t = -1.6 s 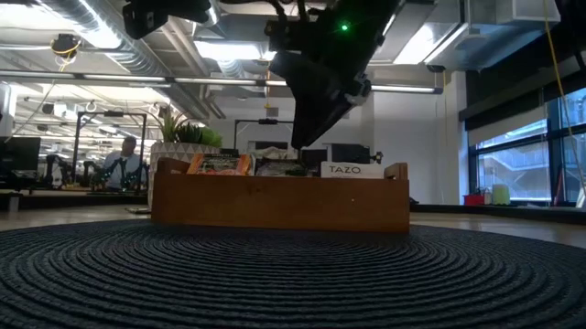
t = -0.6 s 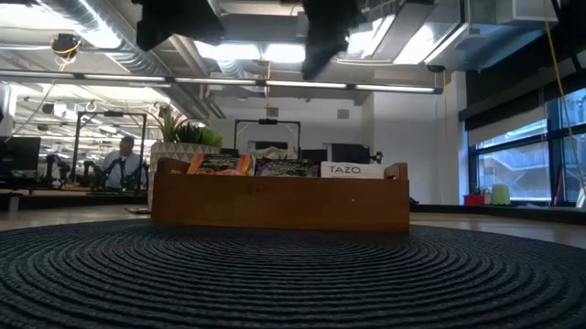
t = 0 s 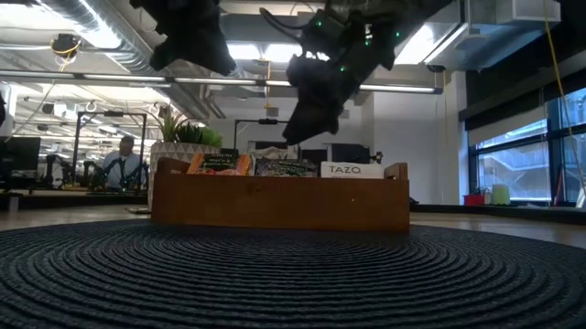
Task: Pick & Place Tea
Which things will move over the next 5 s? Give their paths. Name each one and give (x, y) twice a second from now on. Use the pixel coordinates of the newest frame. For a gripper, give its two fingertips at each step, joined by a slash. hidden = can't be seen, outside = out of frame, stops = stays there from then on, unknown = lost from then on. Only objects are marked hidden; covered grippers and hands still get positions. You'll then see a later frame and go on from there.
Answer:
orange peach tea packet: hidden hidden hidden hidden hidden hidden hidden hidden hidden (249, 104) (232, 115)
robot's left gripper: (231, 73)/(235, 68) (223, 97)/(227, 94) (255, 161)/(260, 159) (267, 175)/(276, 169) (260, 188)/(272, 184) (254, 217)/(266, 215) (240, 221)/(250, 222) (244, 222)/(247, 222) (261, 154)/(261, 154) (249, 82)/(250, 82) (233, 106)/(233, 106)
robot's right gripper: (283, 131)/(287, 138) (276, 140)/(279, 145) (314, 133)/(318, 139) (339, 72)/(342, 83) (339, 78)/(343, 87) (340, 78)/(343, 87) (340, 78)/(344, 87) (340, 78)/(344, 87) (340, 79)/(344, 88) (341, 81)/(345, 89) (350, 93)/(353, 100)

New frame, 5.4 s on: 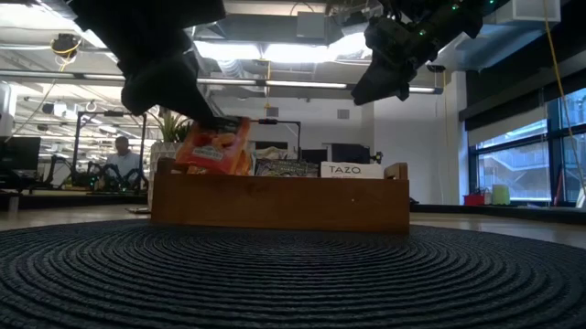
orange peach tea packet: (213, 146) (207, 163) (201, 179) (203, 176) (205, 173) (205, 173) (205, 174) (203, 178) stops
robot's left gripper: (213, 125)/(214, 125) (216, 137)/(216, 137) (205, 157)/(206, 157) (205, 157)/(205, 158) (210, 113)/(212, 116) (219, 104)/(225, 103) (219, 130)/(224, 130) (203, 151)/(207, 153) (198, 139)/(203, 141) (222, 93)/(227, 90) (271, 97)/(275, 94)
robot's right gripper: (351, 93)/(354, 101) (351, 93)/(354, 101) (350, 92)/(353, 99) (350, 92)/(353, 100) (351, 93)/(354, 100) (349, 91)/(352, 99) (349, 91)/(352, 99) (350, 92)/(352, 99) (350, 92)/(352, 99) (343, 83)/(346, 91) (366, 127)/(375, 132)

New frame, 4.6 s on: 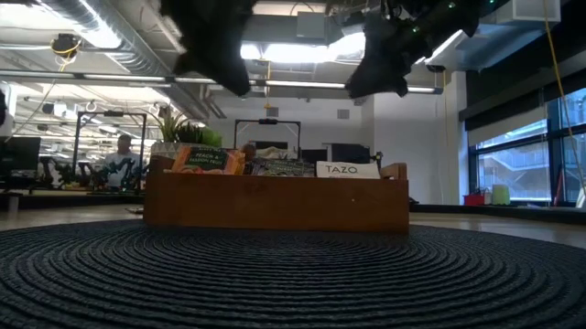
white Tazo tea packet: hidden hidden hidden hidden hidden hidden (353, 98) (357, 145) (353, 175) (353, 184) (354, 186)
robot's left gripper: (241, 94)/(246, 91) (275, 95)/(278, 91) (277, 93)/(280, 90) (277, 94)/(280, 90) (277, 93)/(281, 89) (272, 98)/(276, 95) (272, 94)/(275, 90) (265, 86)/(267, 81) stops
robot's right gripper: (343, 85)/(347, 93) (369, 142)/(378, 146) (370, 206)/(380, 209) (381, 216)/(388, 217) (386, 218)/(387, 218) (372, 132)/(372, 132) (373, 64)/(373, 64) (374, 113)/(374, 113) (366, 146)/(365, 146) (363, 158)/(361, 156) (352, 105)/(343, 104)

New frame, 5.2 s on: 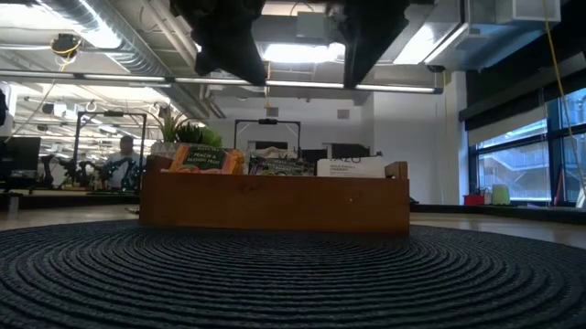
robot's left gripper: (263, 83)/(266, 79) (275, 81)/(279, 77) (274, 127)/(276, 125) (281, 177)/(281, 177) (275, 202)/(275, 202) (259, 210)/(259, 210) (283, 196)/(283, 196) (272, 211)/(272, 211) (294, 218)/(294, 218) (337, 215)/(338, 215) (349, 211)/(349, 211)
robot's right gripper: (351, 82)/(345, 86) (352, 112)/(354, 117) (356, 122)/(359, 127) (344, 117)/(349, 122) (345, 119)/(351, 124) (346, 119)/(351, 124) (347, 120)/(353, 126) (347, 120)/(353, 126) (349, 121)/(355, 127) (376, 180)/(387, 189) (373, 185)/(384, 195)

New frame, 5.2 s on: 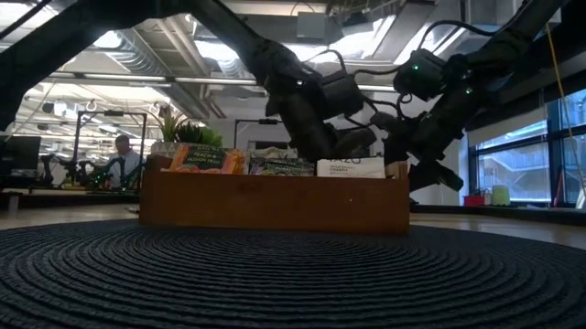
white Tazo tea packet: hidden hidden hidden hidden hidden hidden (363, 87) (367, 115) (363, 160) (360, 187) (361, 185)
robot's left gripper: (353, 216)/(354, 216) (334, 196)/(334, 196) (329, 217)/(329, 217) (334, 218)/(334, 218) (334, 218)/(334, 218) (331, 148)/(331, 148) (307, 77)/(308, 77) (259, 72)/(259, 72) (259, 16)/(259, 16) stops
robot's right gripper: (372, 185)/(386, 197) (371, 184)/(387, 197) (372, 197)/(389, 211) (362, 203)/(379, 218) (371, 211)/(372, 213) (368, 184)/(369, 184) (385, 77)/(385, 77) (386, 87)/(386, 87) (386, 134)/(386, 134) (387, 173)/(387, 173) (388, 158)/(387, 159)

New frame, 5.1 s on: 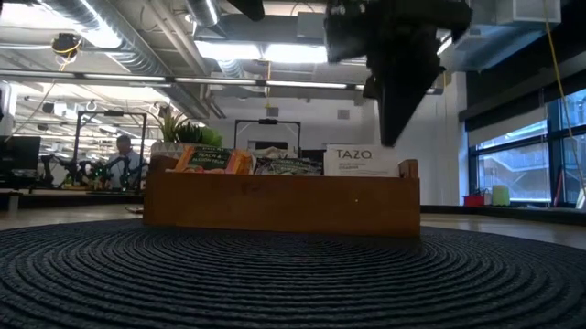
robot's left gripper: (260, 19)/(260, 19) (254, 23)/(254, 22) (228, 70)/(228, 70) (189, 163)/(189, 163) (200, 204)/(201, 204) (213, 221)/(216, 220) (263, 221)/(264, 220) (293, 217)/(293, 217) (299, 212)/(300, 212) (302, 211)/(303, 210) (305, 210)/(305, 209)
robot's right gripper: (387, 146)/(386, 147) (378, 61)/(377, 63) (375, 59)/(375, 61) (346, 82)/(346, 83) (348, 96)/(349, 98) (348, 98)/(349, 99) (337, 125)/(339, 127) (328, 177)/(330, 179) (327, 197)/(333, 205) (326, 196)/(343, 216) (327, 199)/(344, 217)

